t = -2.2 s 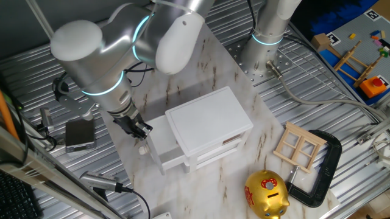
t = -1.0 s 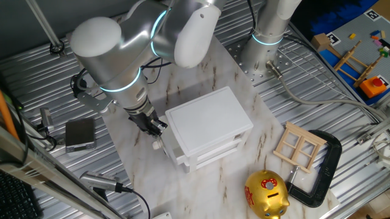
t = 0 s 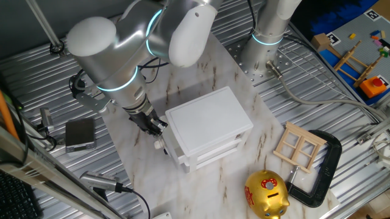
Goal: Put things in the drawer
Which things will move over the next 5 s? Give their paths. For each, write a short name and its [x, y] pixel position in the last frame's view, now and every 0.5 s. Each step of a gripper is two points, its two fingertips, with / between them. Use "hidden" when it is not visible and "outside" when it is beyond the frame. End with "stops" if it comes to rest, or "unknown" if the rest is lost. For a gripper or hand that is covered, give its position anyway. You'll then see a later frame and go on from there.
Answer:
gripper: [157, 135]/[157, 135] [152, 136]/[152, 136] [147, 137]/[147, 137] [151, 136]/[151, 136] [156, 135]/[156, 135] [158, 134]/[158, 134] [159, 133]/[159, 133] [159, 133]/[159, 133] [159, 133]/[159, 133] [161, 131]/[161, 131] [166, 129]/[166, 129]

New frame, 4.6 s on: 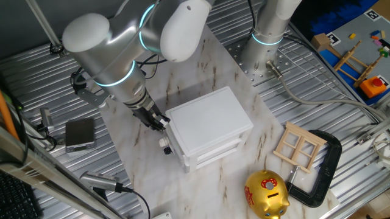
gripper: [162, 131]/[162, 131] [167, 129]/[167, 129] [165, 129]/[165, 129] [161, 127]/[161, 127] [162, 123]/[162, 123] [162, 123]/[162, 123] [162, 123]/[162, 123] [162, 124]/[162, 124] [162, 123]/[162, 123] [159, 120]/[159, 120] [143, 111]/[143, 111]

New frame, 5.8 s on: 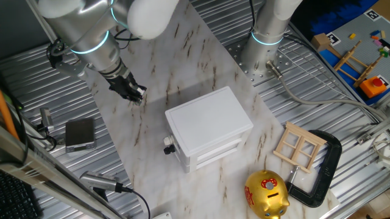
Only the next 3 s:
gripper: [139, 103]/[139, 103] [137, 100]/[137, 100] [127, 89]/[127, 89] [122, 86]/[122, 86] [122, 86]/[122, 86] [118, 82]/[118, 82] [115, 79]/[115, 79]

